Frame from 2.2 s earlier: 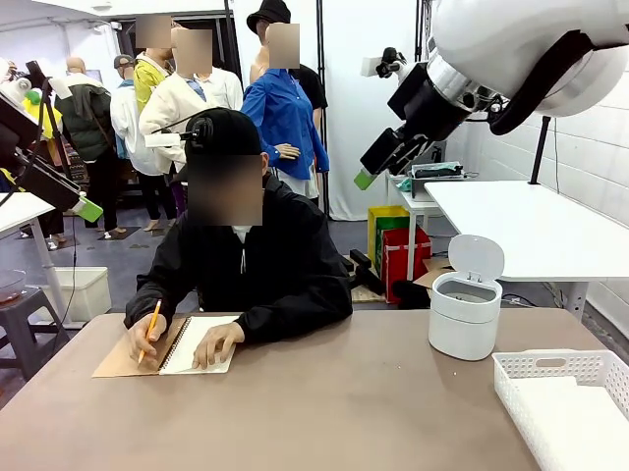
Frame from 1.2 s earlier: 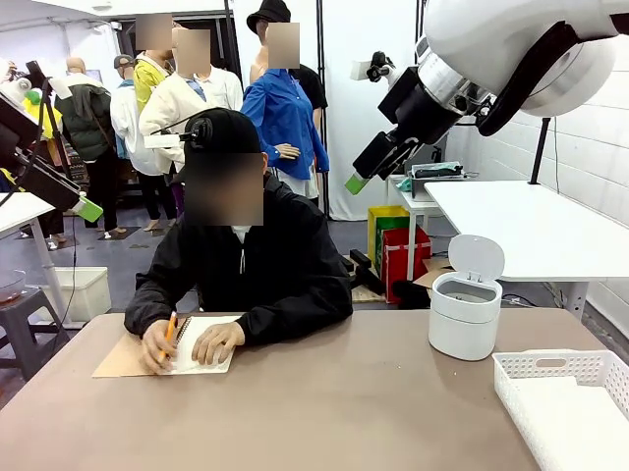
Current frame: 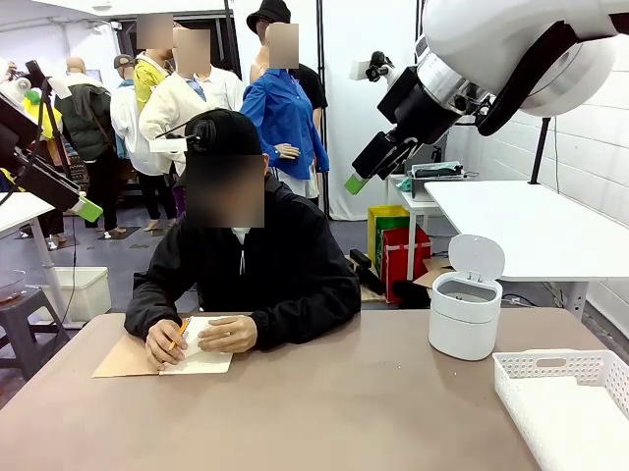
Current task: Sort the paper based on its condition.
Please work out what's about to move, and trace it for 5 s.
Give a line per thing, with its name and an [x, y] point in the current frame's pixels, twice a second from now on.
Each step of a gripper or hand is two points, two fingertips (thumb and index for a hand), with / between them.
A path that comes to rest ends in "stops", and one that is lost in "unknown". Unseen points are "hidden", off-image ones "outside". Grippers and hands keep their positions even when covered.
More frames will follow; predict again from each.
white sheet of paper: [201, 344] [202, 343] [203, 341] [203, 338] [201, 335] [203, 338] [205, 337] [207, 332] [209, 326] [211, 321] [236, 308]
orange pencil: [176, 341] [178, 337] [178, 329] [164, 333] [143, 343] [141, 354] [139, 364] [139, 363] [148, 346] [157, 328] [162, 315]
hand on the left: [180, 343]/[186, 347] [188, 336]/[197, 335] [190, 326]/[199, 323] [171, 334]/[179, 334] [146, 353]/[152, 361] [146, 364]/[150, 373] [148, 376]/[150, 385] [147, 375]/[150, 385] [157, 353]/[161, 364] [166, 330]/[172, 342] [171, 315]/[177, 325]
hand on the right: [208, 322]/[199, 335] [207, 322]/[198, 339] [209, 326]/[200, 341] [215, 327]/[206, 339] [222, 325]/[214, 338] [219, 328]/[216, 345] [232, 335]/[223, 347] [234, 331]/[234, 338] [239, 320]/[237, 332] [244, 310]/[240, 327] [260, 301]/[254, 318]

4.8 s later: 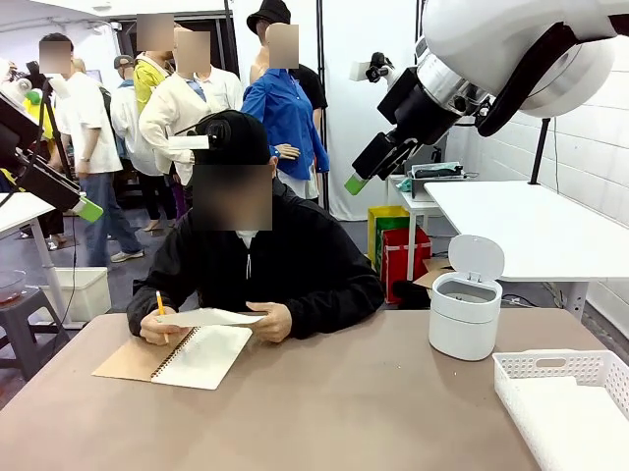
white sheet of paper: [212, 318] [271, 293] [299, 281] [309, 279] [313, 279] stops
orange pencil: [162, 318] [161, 312] [161, 310] [162, 311] [169, 316] [180, 322] [192, 329] stops
hand on the left: [172, 317]/[179, 330] [169, 312]/[173, 319] [168, 311]/[173, 319] [168, 312]/[177, 326] [175, 317]/[182, 332] [186, 325]/[189, 337] [198, 332]/[197, 342] stops
hand on the right: [247, 304]/[242, 324] [280, 296]/[272, 309] [297, 292]/[287, 302] [303, 289]/[292, 299] [306, 288]/[295, 298] stops
robot's right gripper: [378, 178]/[350, 190] [378, 178]/[350, 190] [378, 178]/[350, 190] [378, 178]/[350, 190] [378, 179]/[349, 191] [385, 220]/[350, 217] [376, 263]/[341, 237] [375, 267]/[339, 239] [377, 285]/[341, 254] [365, 298]/[332, 262] [352, 298]/[324, 259]

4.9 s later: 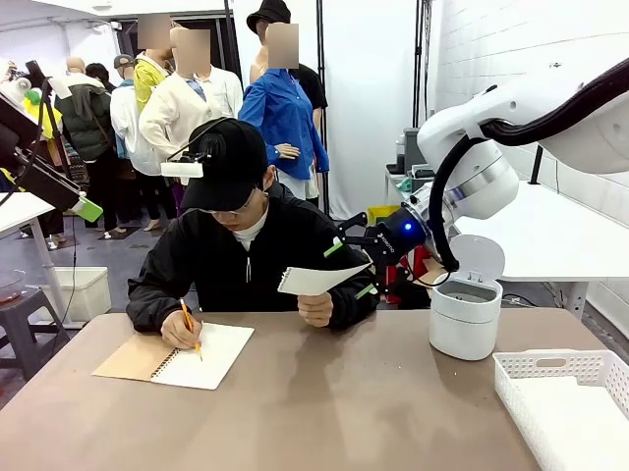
white sheet of paper: [318, 280] [318, 280] [318, 280] [318, 280] [319, 280] [319, 280] [320, 280] [320, 280] [325, 275] [361, 259] [430, 251]
hand on the right: [310, 288]/[298, 298] [310, 288]/[298, 298] [310, 288]/[298, 298] [310, 288]/[298, 298] [310, 288]/[298, 298] [310, 288]/[298, 298] [310, 288]/[298, 298] [310, 288]/[298, 298] [310, 289]/[299, 299] [308, 291]/[299, 299] [293, 302]/[285, 310]
robot's right gripper: [353, 298]/[325, 260] [350, 298]/[322, 259] [348, 299]/[321, 259] [338, 296]/[320, 269] [329, 292]/[325, 285] [327, 289]/[327, 289] [327, 289]/[327, 288] [327, 289]/[327, 288] [327, 280]/[327, 280] [351, 252]/[351, 252] [429, 232]/[429, 232]

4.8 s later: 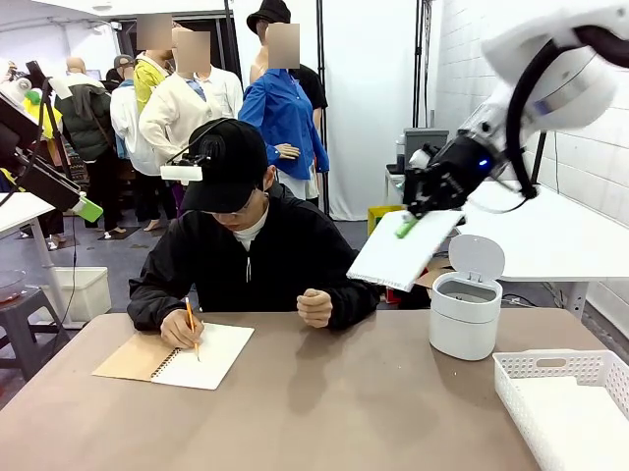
white sheet of paper: [405, 247] [468, 257] [531, 267] [563, 301] [557, 289] [578, 314] [591, 358] [585, 379] [554, 373] [553, 372] [562, 377]
orange pencil: [193, 329] [186, 325] [179, 321] [190, 311] [196, 326] [199, 329] stops
hand on the left: [199, 332]/[198, 341] [191, 328]/[189, 337] [184, 324]/[180, 332] [193, 309]/[190, 321] [199, 320]/[195, 335] [203, 323]/[199, 334] stops
hand on the right: [307, 291]/[298, 299] [272, 317]/[266, 326] [237, 343]/[235, 353] [222, 333]/[222, 342] stops
robot's right gripper: [397, 240]/[397, 240] [460, 228]/[460, 227] [522, 257]/[521, 257] [558, 290]/[557, 290] [550, 281]/[550, 281] [577, 301]/[576, 301] [594, 358]/[594, 358] [580, 367]/[579, 367] [546, 362]/[546, 362] [542, 360]/[541, 360] [552, 372]/[551, 372]

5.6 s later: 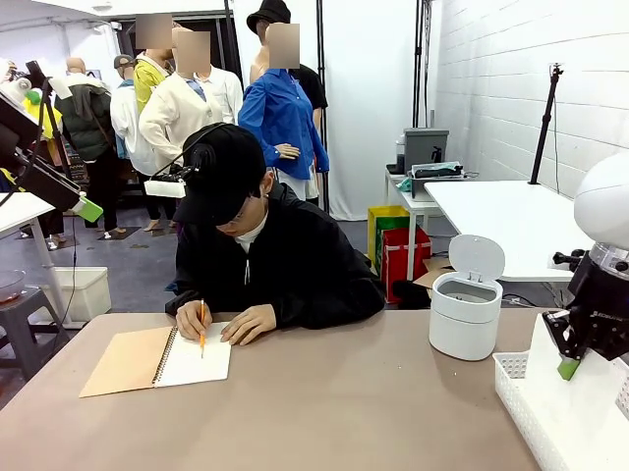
white sheet of paper: [573, 385] [567, 392] [575, 396] [582, 409] [583, 412] [580, 419] [578, 427] stops
robot's right gripper: [567, 379]/[566, 379] [565, 395]/[565, 395] [591, 406]/[564, 399] [616, 398]/[558, 385] outside/[568, 373] outside/[574, 364] [627, 353]/[573, 357] [627, 353]/[573, 357] [593, 344]/[546, 351] [524, 296]/[489, 306] [451, 230]/[418, 237]

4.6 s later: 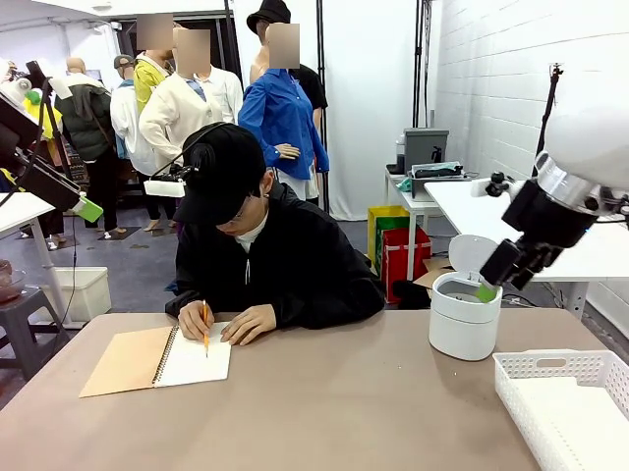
robot's right gripper: [509, 284]/[476, 294] [442, 219]/[408, 226] [407, 194]/[374, 201] [388, 188]/[357, 194] [388, 188]/[357, 193] [382, 196]/[351, 202] [370, 193]/[338, 201] [369, 189]/[337, 197] [365, 181]/[332, 190] [358, 175]/[324, 183] [358, 175]/[324, 182]

